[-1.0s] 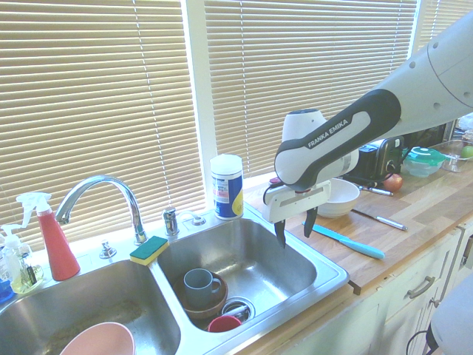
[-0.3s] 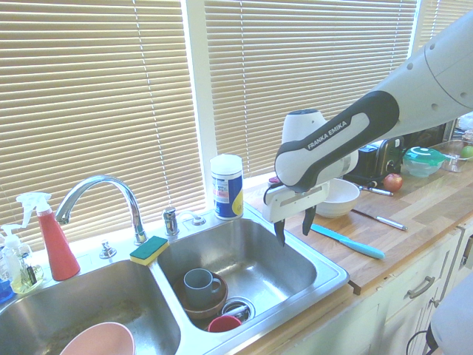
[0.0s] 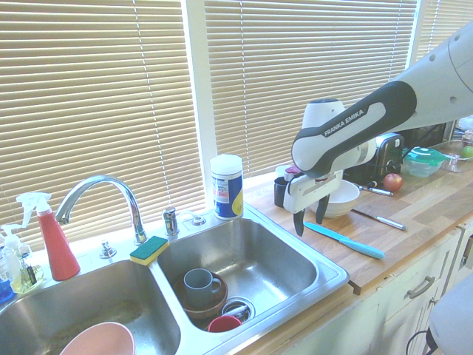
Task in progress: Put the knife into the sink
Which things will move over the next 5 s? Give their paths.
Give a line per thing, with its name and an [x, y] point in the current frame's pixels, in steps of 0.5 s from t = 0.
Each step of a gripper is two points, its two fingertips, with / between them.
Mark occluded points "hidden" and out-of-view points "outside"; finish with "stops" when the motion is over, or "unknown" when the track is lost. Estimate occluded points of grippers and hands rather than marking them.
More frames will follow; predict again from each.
blue knife: [344, 240] [344, 240] [344, 240] [344, 240] [344, 240] [344, 240] [344, 240] [342, 239] [340, 234] [336, 218] [324, 204]
robot gripper: [300, 236]/[319, 223] [336, 234]/[353, 222] [341, 246]/[358, 234] [341, 251]/[358, 238] [342, 252]/[358, 240] [344, 250]/[356, 241] [345, 247]/[353, 242] [345, 245]/[351, 241] [343, 240]/[348, 235] [337, 223]/[343, 218] [324, 210]/[330, 205]

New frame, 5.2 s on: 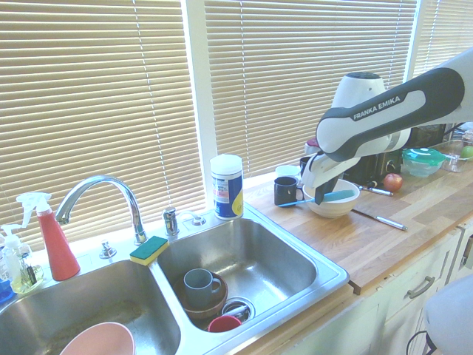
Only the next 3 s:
blue knife: [318, 199] [286, 228] [255, 257] [244, 277] [247, 291] [249, 303] [246, 304]
robot gripper: [318, 205]/[324, 200] [285, 234]/[293, 229] [252, 263]/[262, 258] [240, 282]/[249, 277] [241, 294]/[250, 290] [242, 304]/[251, 301] [238, 306]/[253, 302]

